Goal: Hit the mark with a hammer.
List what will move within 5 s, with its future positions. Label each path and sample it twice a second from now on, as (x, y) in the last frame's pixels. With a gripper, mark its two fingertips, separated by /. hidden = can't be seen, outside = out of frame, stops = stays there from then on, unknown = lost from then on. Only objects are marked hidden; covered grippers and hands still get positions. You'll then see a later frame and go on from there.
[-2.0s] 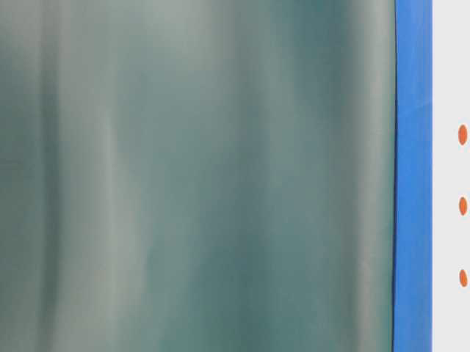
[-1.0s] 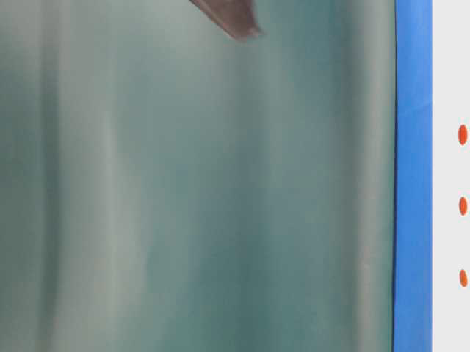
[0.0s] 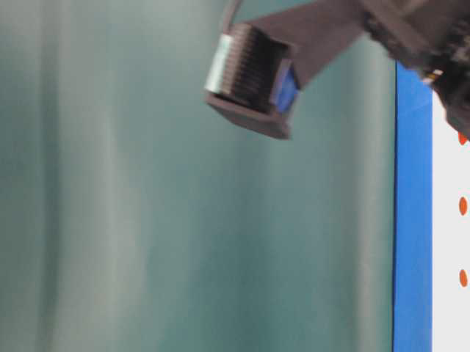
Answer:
wooden mallet: hidden hidden hidden hidden (393, 268) (357, 253) (318, 243) (280, 233) (250, 234) (245, 235) (245, 235)
robot's right gripper: outside outside outside outside (440, 204)/(435, 206) (369, 206)/(367, 206) (339, 208)/(336, 206) (289, 222)/(279, 223) (255, 230)/(242, 231) stops

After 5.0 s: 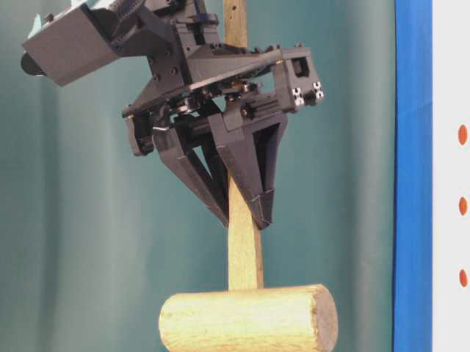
wooden mallet: (245, 235) (245, 235) (251, 232) (235, 227) (251, 228) (269, 228) (290, 231) (294, 233) (293, 233) (289, 226) (285, 209)
robot's left gripper: outside outside (202, 298)/(142, 313) (201, 301)/(169, 307) (200, 300)/(168, 306) (205, 301)/(174, 306) (223, 305)/(218, 316) (220, 307)/(222, 322) (219, 307)/(221, 322) (217, 307)/(220, 322) (196, 310)/(198, 338)
robot's right gripper: (255, 230)/(242, 231) (255, 230)/(242, 231) (261, 228)/(248, 230) (242, 225)/(229, 226) (255, 221)/(243, 222) (296, 207)/(252, 215) (252, 184)/(228, 188) (302, 189)/(282, 187) (332, 205)/(309, 198) (316, 207)/(314, 206) (332, 195)/(330, 194)

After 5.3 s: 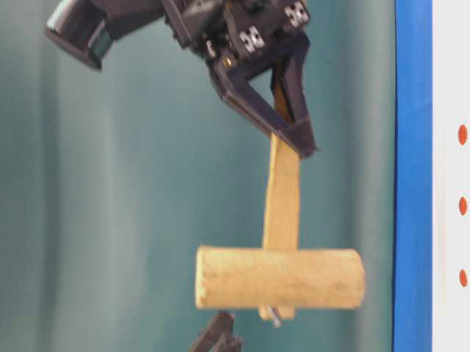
wooden mallet: (283, 198) (271, 180) (273, 184) (324, 202) (362, 206) (327, 176) (294, 138) (352, 133) (337, 103) (286, 66) (350, 69)
robot's left gripper: (189, 339)/outside outside outside outside outside outside outside stops
robot's right gripper: (303, 158)/(302, 157) (284, 132)/(284, 131) (291, 146)/(291, 144) (301, 164)/(301, 162) (443, 177)/(440, 175) (325, 151)/(324, 150) (286, 94)/(286, 93) (438, 87)/(435, 86) (344, 71)/(343, 70) (296, 11)/(296, 13) (465, 8)/(463, 8)

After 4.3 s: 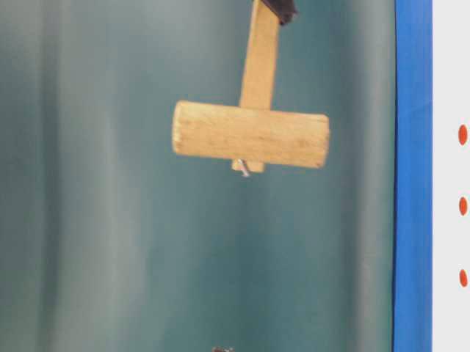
wooden mallet: (260, 65) (324, 68) (379, 71) (320, 84) (313, 146) (313, 207) (311, 220) (312, 220) (315, 219) (314, 220) (322, 224)
robot's left gripper: outside outside outside outside outside outside outside (227, 302)/(225, 324) (237, 285)/(238, 301) (246, 286)/(247, 296) (249, 292)/(248, 303)
robot's right gripper: (288, 13)/(289, 14) (406, 21)/(404, 21) (394, 23)/(392, 23) (343, 26)/(343, 27) (336, 94)/(335, 94) (331, 170)/(330, 169) (330, 178)/(329, 177) (330, 178)/(329, 177) (331, 177)/(330, 176) (330, 178)/(329, 177) (314, 168)/(310, 159)

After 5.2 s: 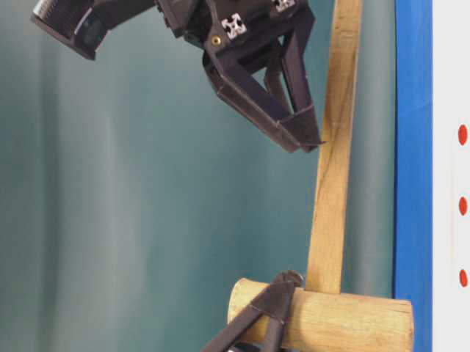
wooden mallet: (328, 226) (349, 235) (344, 236) (337, 238) (340, 233) (352, 203) (358, 176) (382, 178) hidden hidden hidden
robot's left gripper: (251, 296)/(244, 304) (294, 313)/(256, 301) (291, 320)/(248, 306) (283, 326)/(235, 313) (281, 324)/(235, 314) (266, 347)/(187, 341) outside outside outside outside outside
robot's right gripper: (307, 154)/(299, 148) (305, 155)/(289, 153) (361, 187)/(321, 185) (373, 200)/(357, 200) (376, 198)/(369, 198) (368, 161)/(361, 162) (367, 103)/(362, 105) (397, 76)/(394, 79) (463, 100)/(456, 104) outside outside

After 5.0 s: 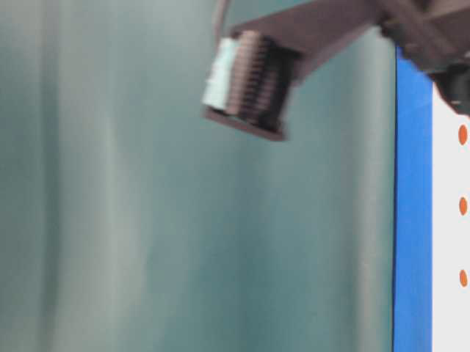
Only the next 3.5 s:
robot's right gripper: outside outside outside outside (318, 80)/(306, 104) outside/(240, 4) outside outside

